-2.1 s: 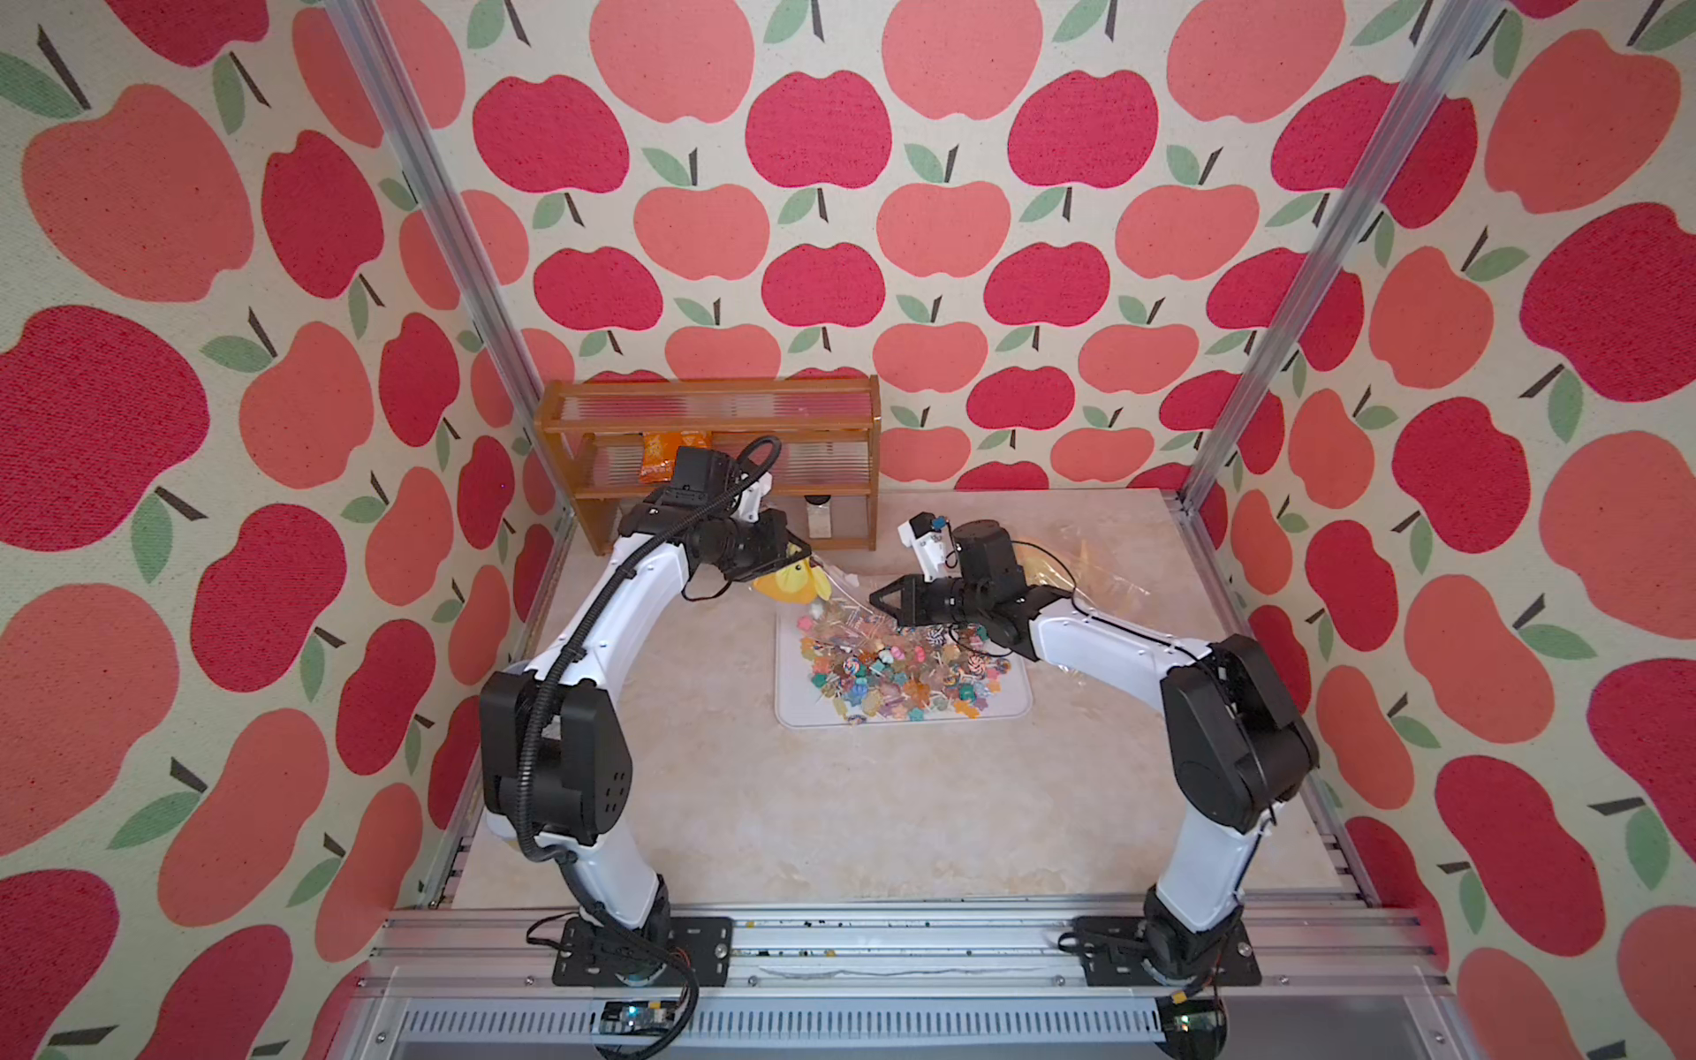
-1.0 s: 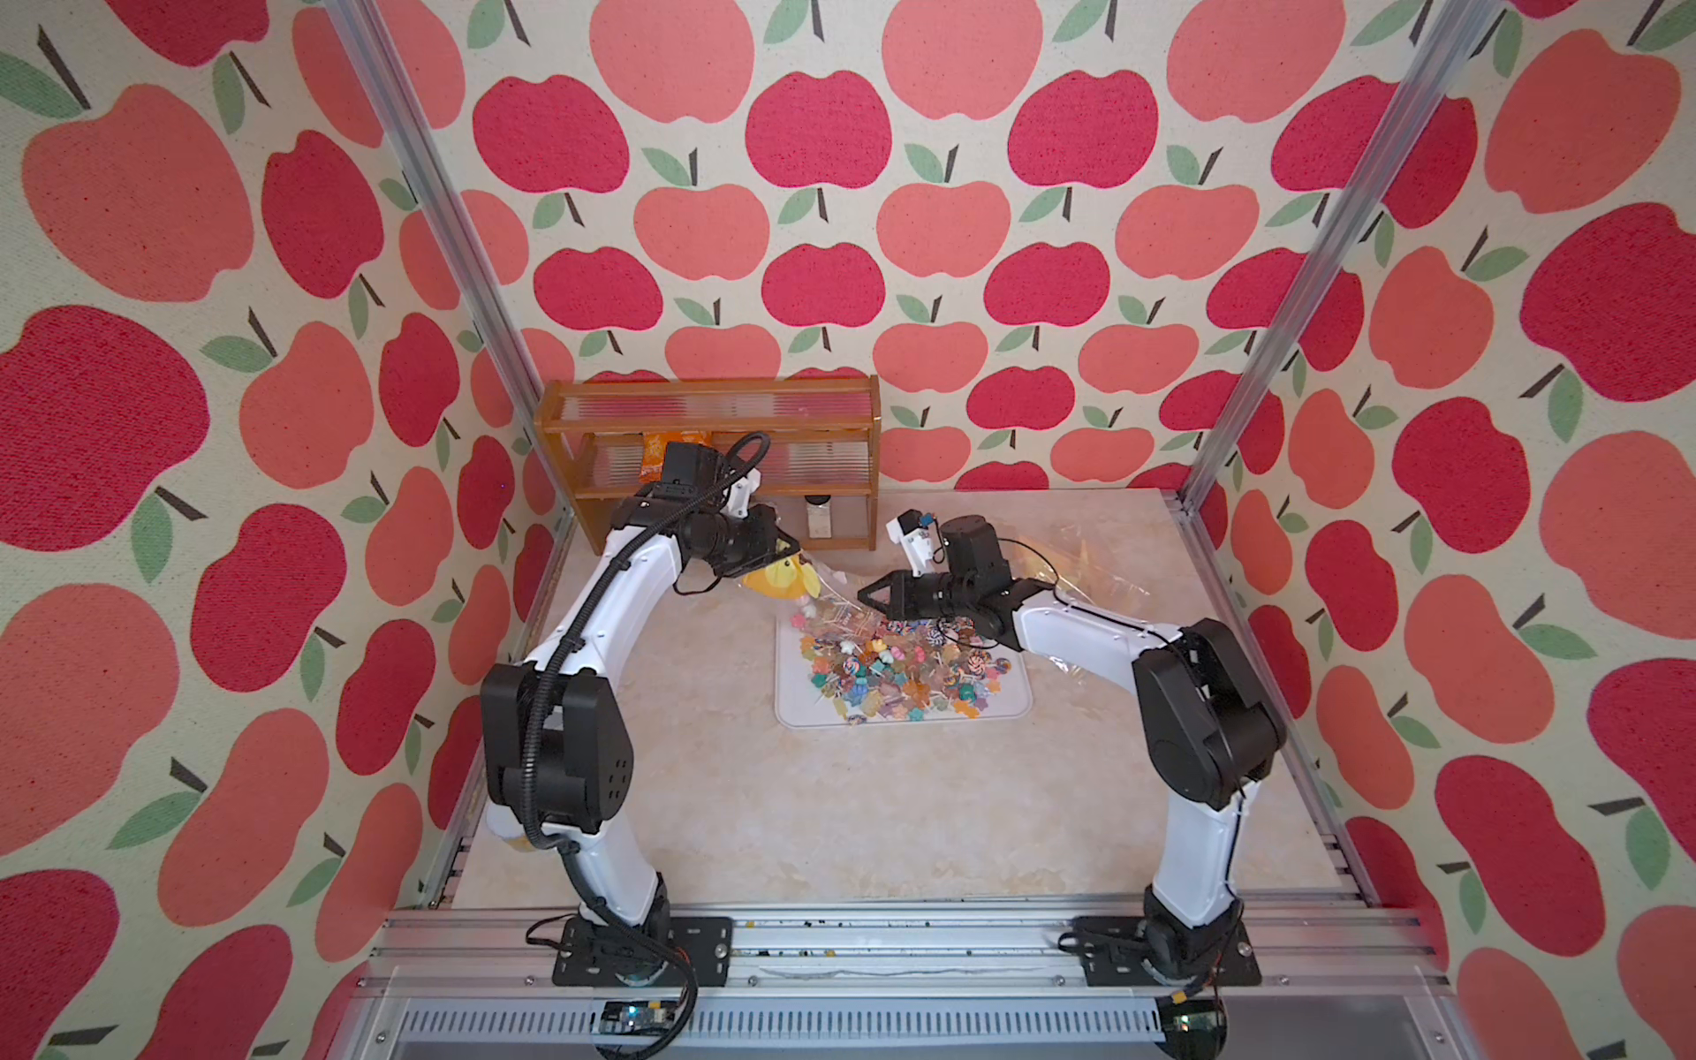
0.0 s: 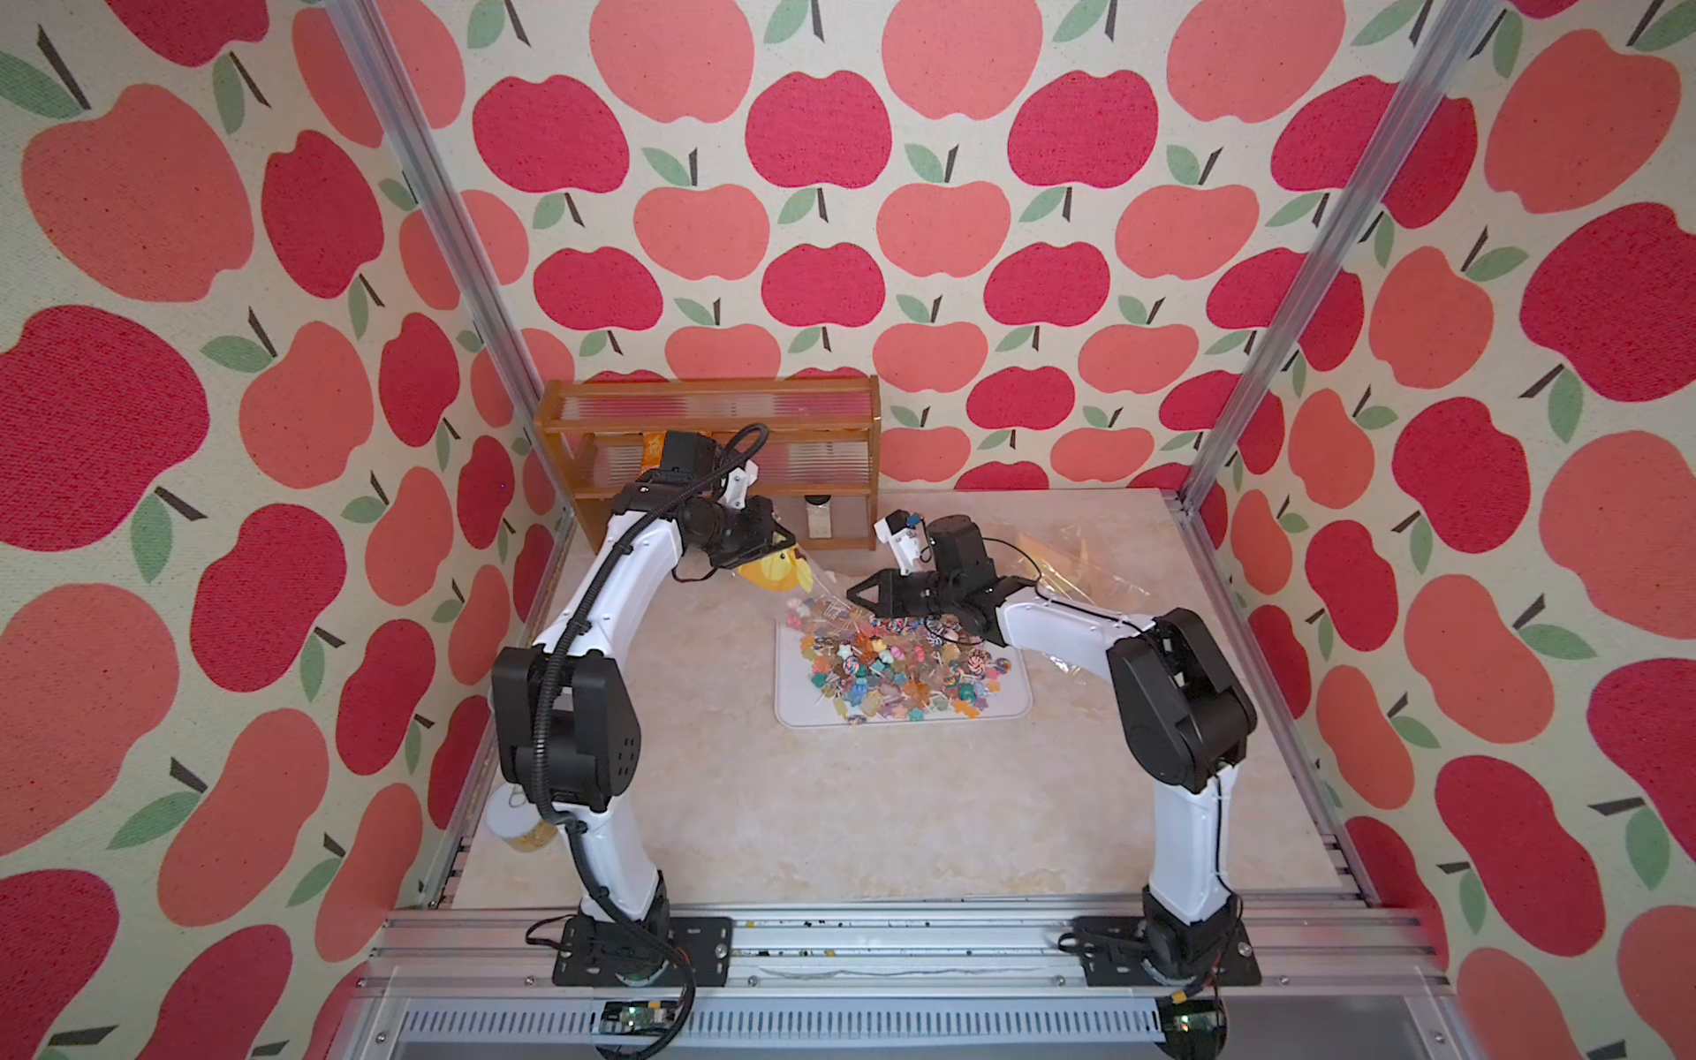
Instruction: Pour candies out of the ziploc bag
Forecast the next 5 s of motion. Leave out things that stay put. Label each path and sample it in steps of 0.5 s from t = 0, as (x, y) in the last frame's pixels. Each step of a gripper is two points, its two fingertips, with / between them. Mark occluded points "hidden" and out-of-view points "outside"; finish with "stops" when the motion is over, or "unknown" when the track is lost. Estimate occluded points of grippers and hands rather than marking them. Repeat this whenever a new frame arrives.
ziploc bag with yellow duck print: (800, 583) (795, 575) (791, 571) (790, 567) (790, 564) (793, 562) (796, 560) (800, 558) (803, 555) (815, 577) (837, 633)
robot's left gripper: (785, 541)/(787, 539) (785, 534)/(787, 533) (782, 526)/(784, 525) (782, 520)/(784, 519) (786, 510)/(788, 509) (791, 512)/(794, 511) (792, 501)/(794, 500) (793, 503)/(795, 502) (792, 494)/(794, 493) (788, 503)/(789, 502) (786, 577)/(792, 576)
robot's right gripper: (853, 595)/(853, 595) (849, 592)/(849, 592) (845, 586)/(845, 586) (843, 584)/(843, 584) (839, 579)/(839, 579) (840, 584)/(840, 584) (841, 578)/(841, 578) (845, 582)/(845, 582) (848, 577)/(848, 577) (865, 576)/(865, 576) (898, 631)/(898, 631)

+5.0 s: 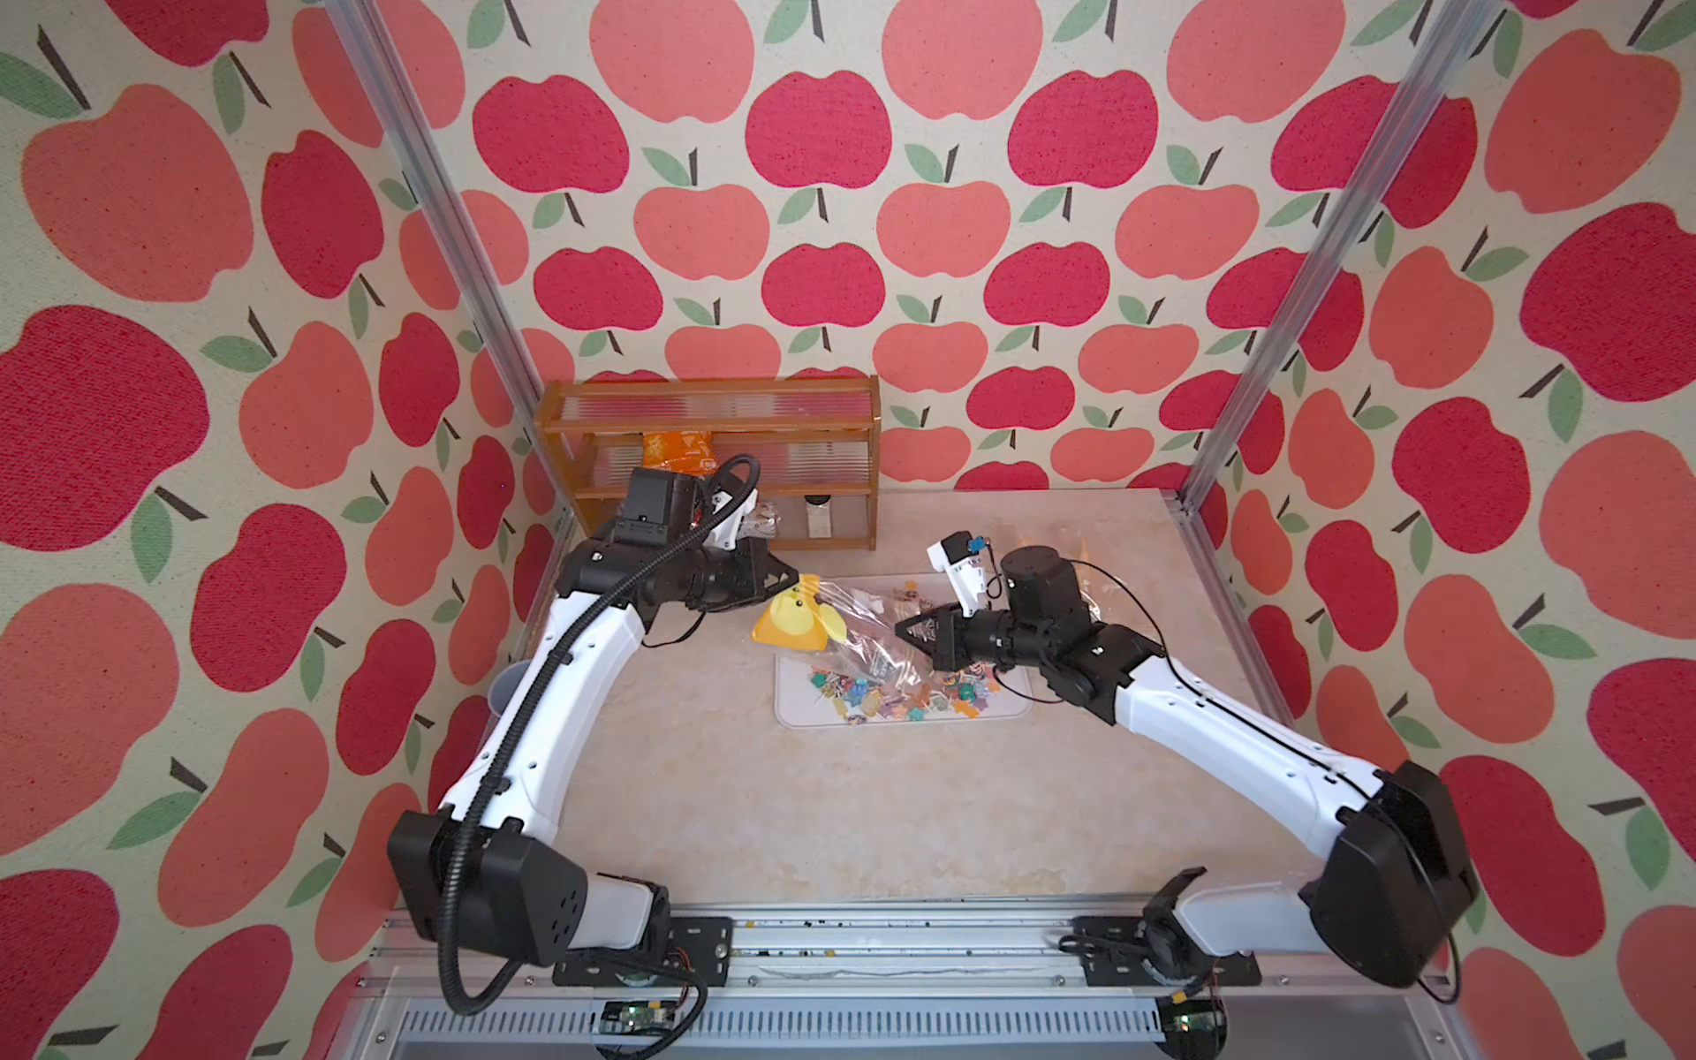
ziploc bag with yellow duck print: (837, 633) (869, 683) (900, 732) (906, 742) (898, 729) (880, 644) (873, 644) (867, 644) (864, 646) (857, 649) (849, 636)
robot's left gripper: (786, 577)/(792, 576) (739, 609)/(777, 597) (792, 659)/(831, 646) (849, 717)/(872, 708) (871, 685)/(873, 684) (851, 601)/(852, 601) (840, 558)/(842, 557) (840, 544)/(842, 543) (798, 598)/(846, 584) (812, 617)/(838, 610) (825, 617)/(827, 617)
robot's right gripper: (898, 631)/(898, 631) (958, 740)/(958, 740) (962, 736)/(962, 736) (959, 735)/(959, 735) (956, 732)/(956, 732) (928, 650)/(928, 650) (910, 632)/(910, 632) (903, 635)/(903, 635) (900, 633)/(900, 633) (893, 636)/(893, 636) (887, 630)/(887, 630)

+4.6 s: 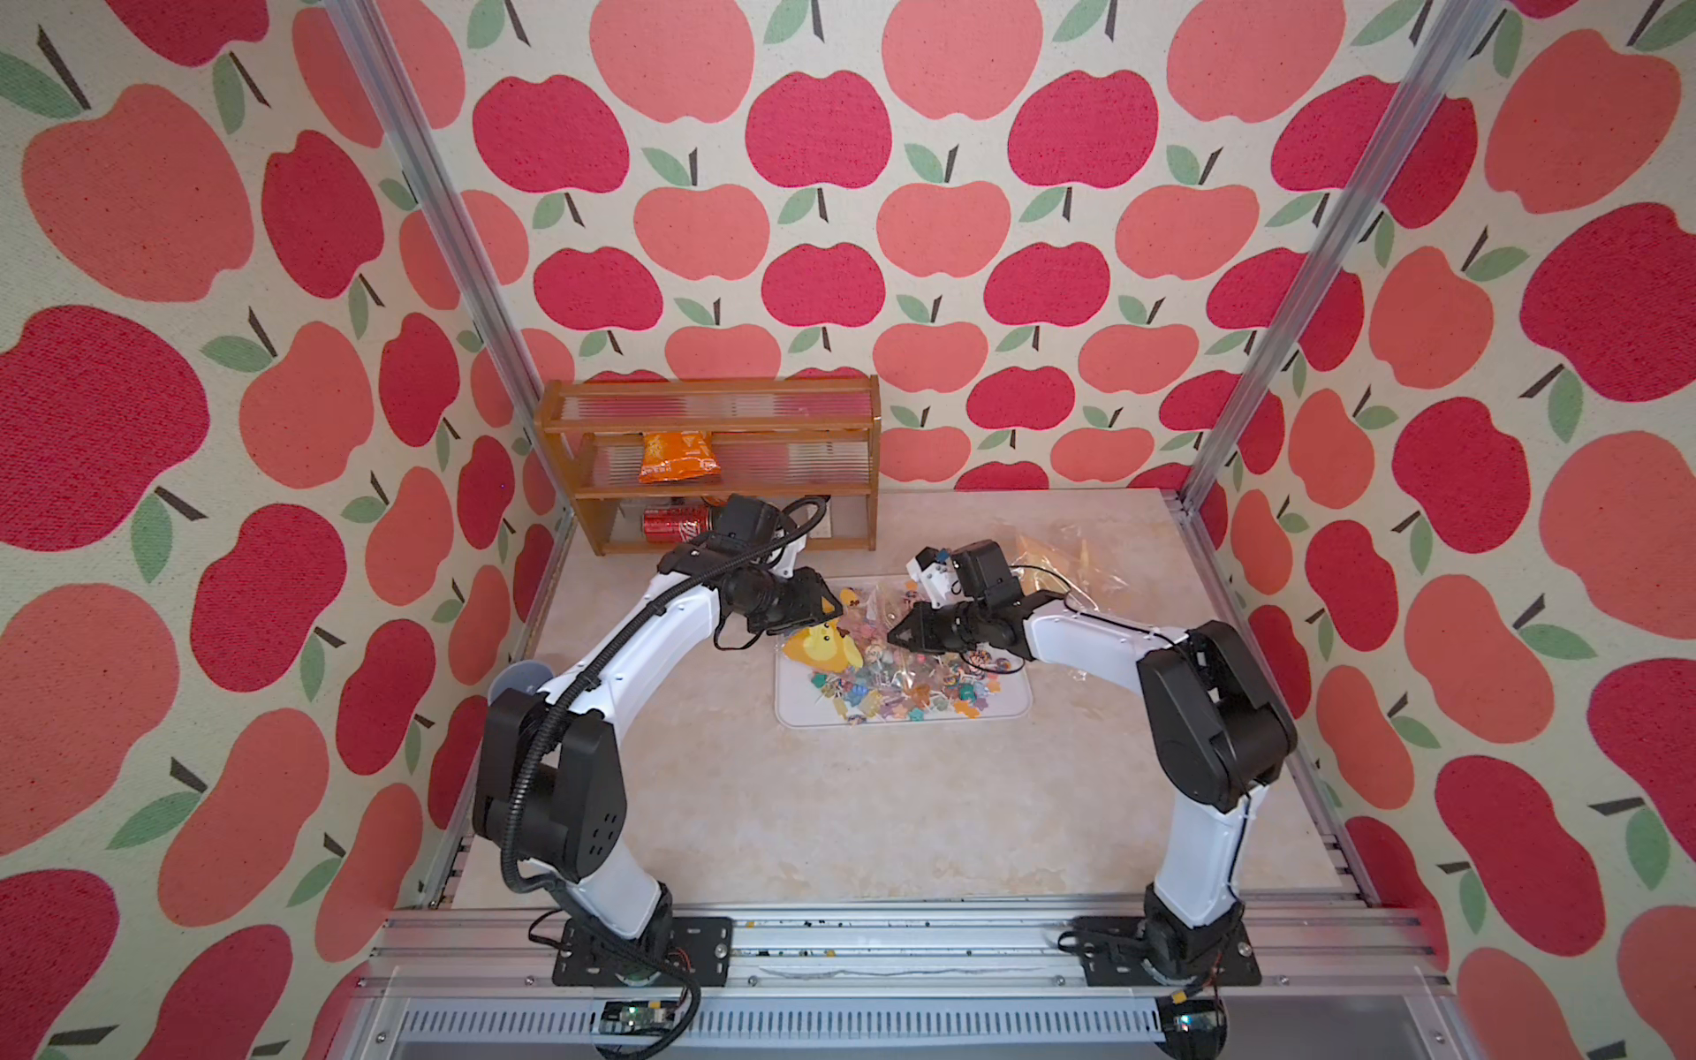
ziploc bag with yellow duck print: (856, 649) (848, 634) (840, 619) (833, 607) (827, 596) (822, 586) (829, 586) (836, 586) (836, 583) (835, 581) (853, 573)
robot's left gripper: (814, 618)/(840, 612) (825, 616)/(826, 616) (817, 585)/(819, 584) (801, 576)/(802, 576) (785, 563)/(786, 563) (781, 569)/(783, 568) (815, 550)/(817, 550) (827, 549)/(829, 549) (827, 540)/(828, 540) (793, 554)/(795, 553) (793, 583)/(794, 582)
robot's right gripper: (890, 635)/(891, 635) (886, 628)/(886, 628) (872, 624)/(872, 624) (866, 609)/(866, 609) (866, 588)/(866, 588) (867, 589)/(867, 589) (868, 600)/(869, 601) (860, 604)/(860, 605) (857, 603)/(858, 604) (867, 593)/(867, 593) (892, 588)/(892, 588)

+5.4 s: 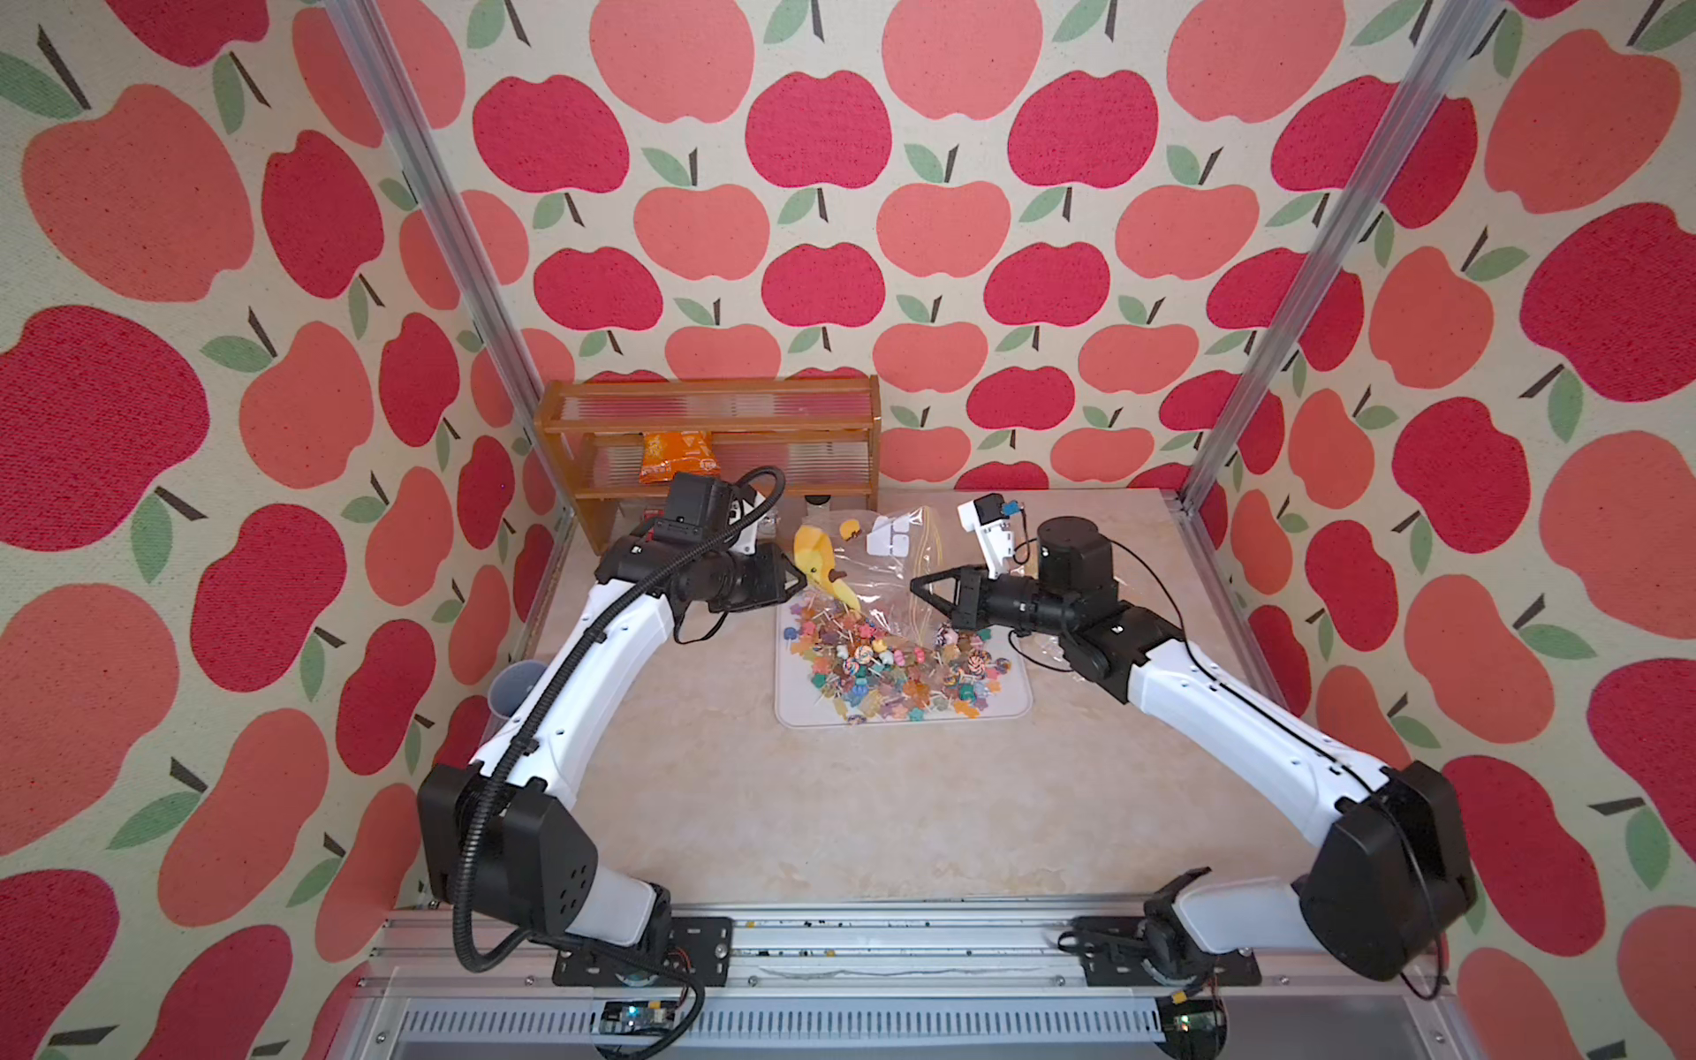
ziploc bag with yellow duck print: (869, 567) (928, 557) (975, 552) (1037, 539) (1086, 535) (1092, 528) (1070, 567) stops
robot's left gripper: (783, 587)/(802, 582) (765, 589)/(795, 583) (762, 597)/(791, 591) (754, 599)/(786, 592) (741, 598)/(776, 592) (738, 604)/(774, 597) (736, 612)/(772, 605) (735, 613)/(773, 606) (734, 613)/(773, 606) (723, 612)/(767, 605) (719, 617)/(765, 609)
robot's right gripper: (911, 587)/(911, 587) (936, 580)/(937, 580) (976, 563)/(976, 563) (1028, 536)/(1028, 536) (1078, 528)/(1078, 528) (1088, 512)/(1088, 512) (1095, 599)/(1096, 599) (1107, 607)/(1125, 619) (1094, 560)/(1127, 575) (985, 598)/(1015, 604) (1028, 599)/(1058, 609)

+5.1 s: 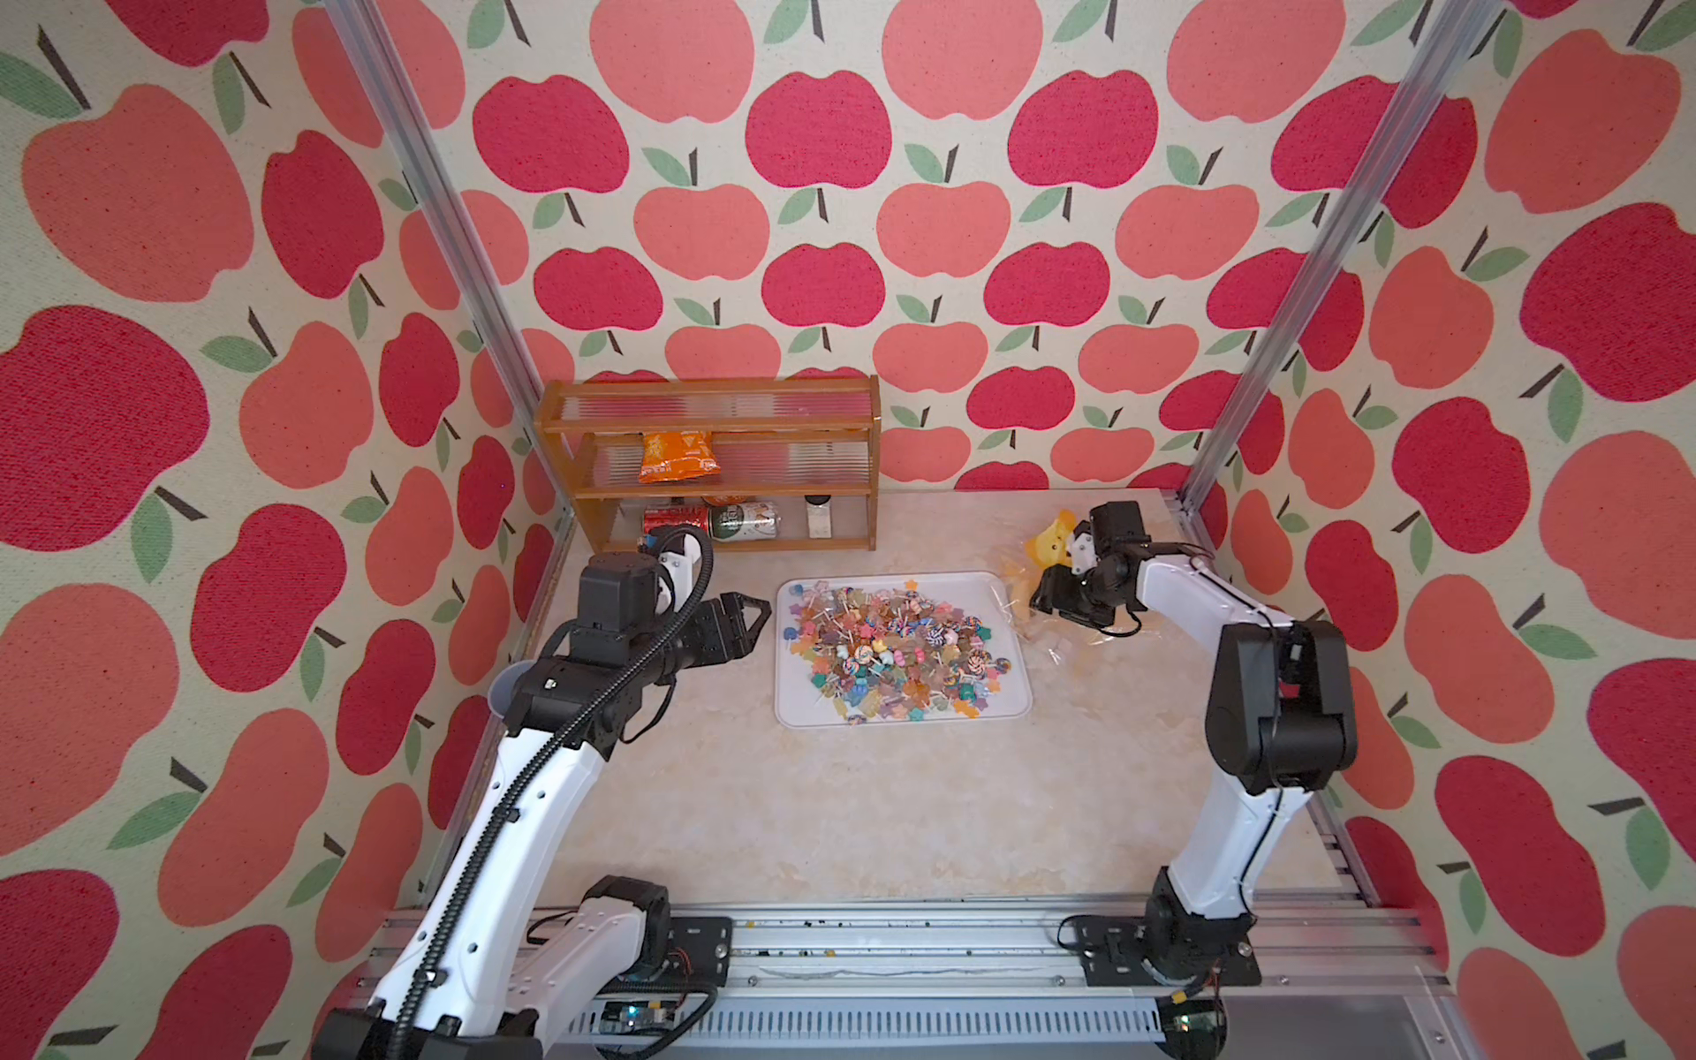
ziploc bag with yellow duck print: (1078, 570) (1076, 575) (1079, 575) (1091, 574) (1102, 572) (1106, 574) (1105, 578) (1105, 586) (1102, 586) (1096, 599) (1092, 607)
robot's left gripper: (719, 617)/(765, 609) (719, 617)/(764, 608) (695, 619)/(756, 609) (692, 621)/(753, 610) (691, 622)/(753, 610) (690, 624)/(752, 612) (685, 626)/(748, 614) (683, 631)/(747, 618) (682, 630)/(746, 617) (680, 636)/(744, 622) (644, 645)/(714, 626)
robot's right gripper: (1035, 598)/(1064, 608) (987, 597)/(1017, 602) (995, 604)/(1025, 611) (1036, 592)/(1066, 603) (1061, 600)/(1091, 615) (1041, 552)/(1073, 564) (1023, 579)/(1052, 591) (1027, 567)/(1057, 579) (1075, 517)/(1105, 534) (1073, 574)/(1102, 593) (1107, 524)/(1145, 538)

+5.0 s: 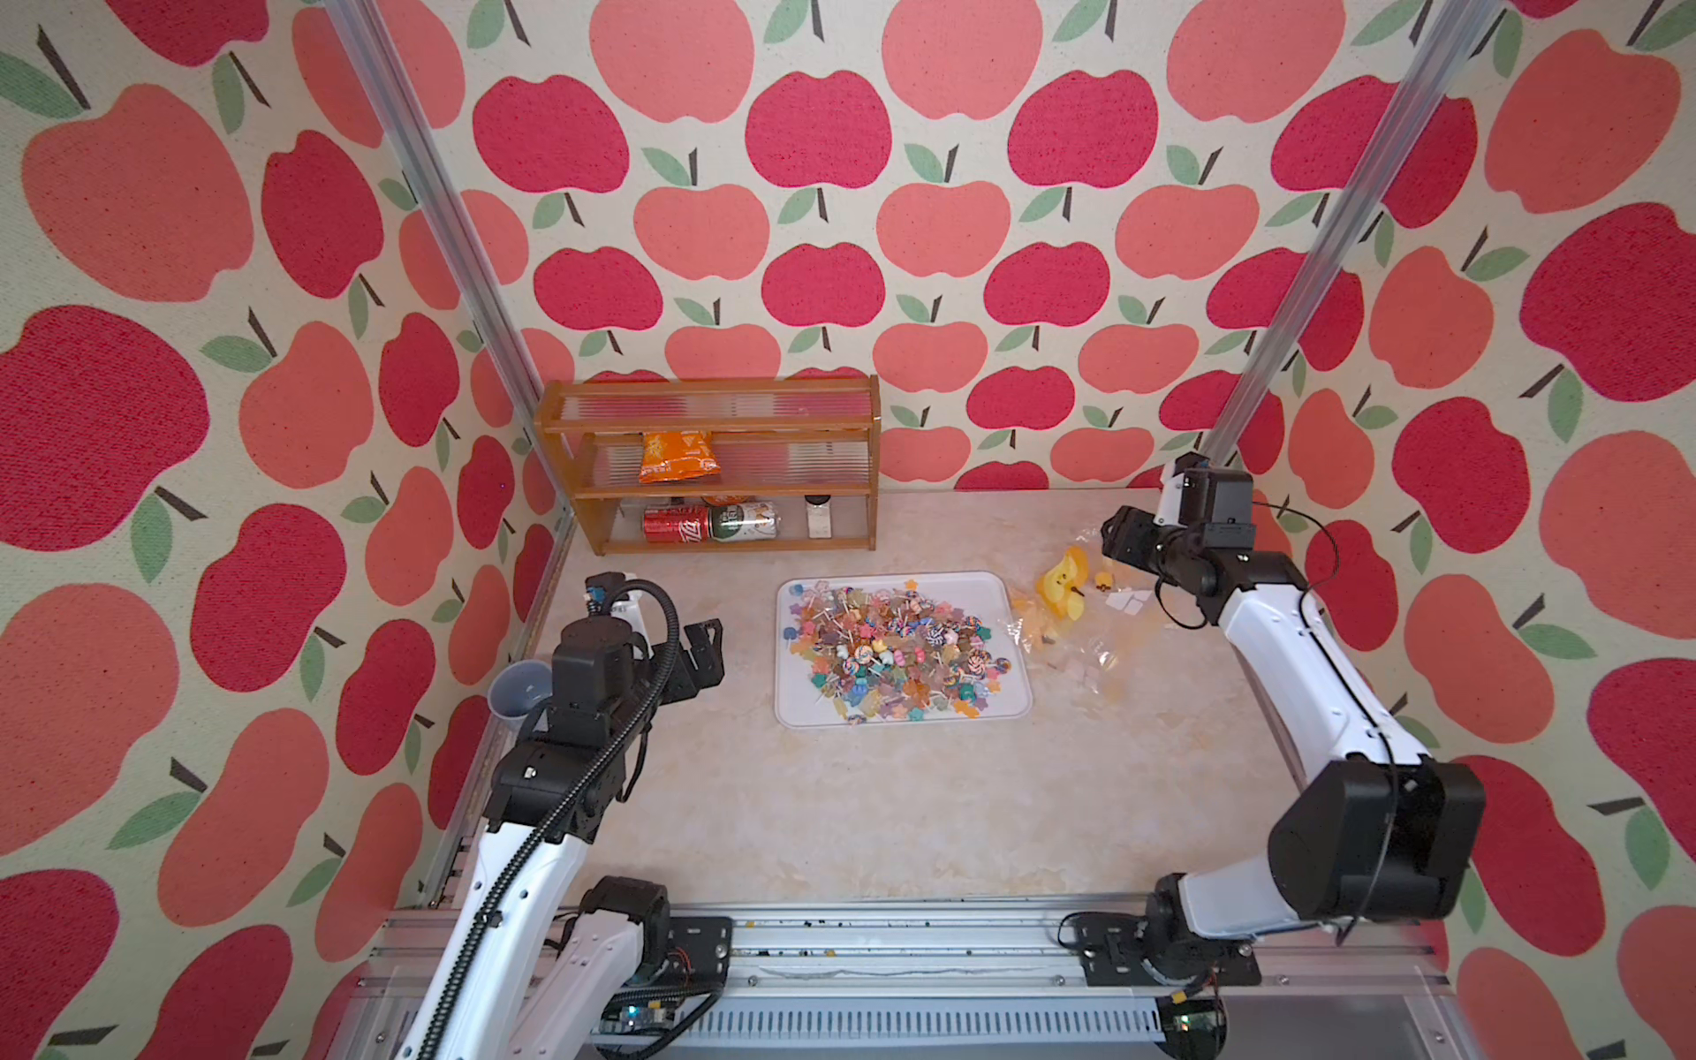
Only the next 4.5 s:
robot's left gripper: (643, 645)/(714, 626) (628, 654)/(700, 634) (615, 689)/(685, 674) (597, 710)/(668, 689) (599, 706)/(670, 684) (604, 699)/(674, 680) (601, 692)/(670, 671) stops
robot's right gripper: (1107, 524)/(1145, 538) (1125, 633)/(1175, 640) (1125, 697)/(1198, 708) (1126, 693)/(1200, 705) (1125, 685)/(1199, 697) (1124, 675)/(1197, 686) (1125, 667)/(1198, 680) stops

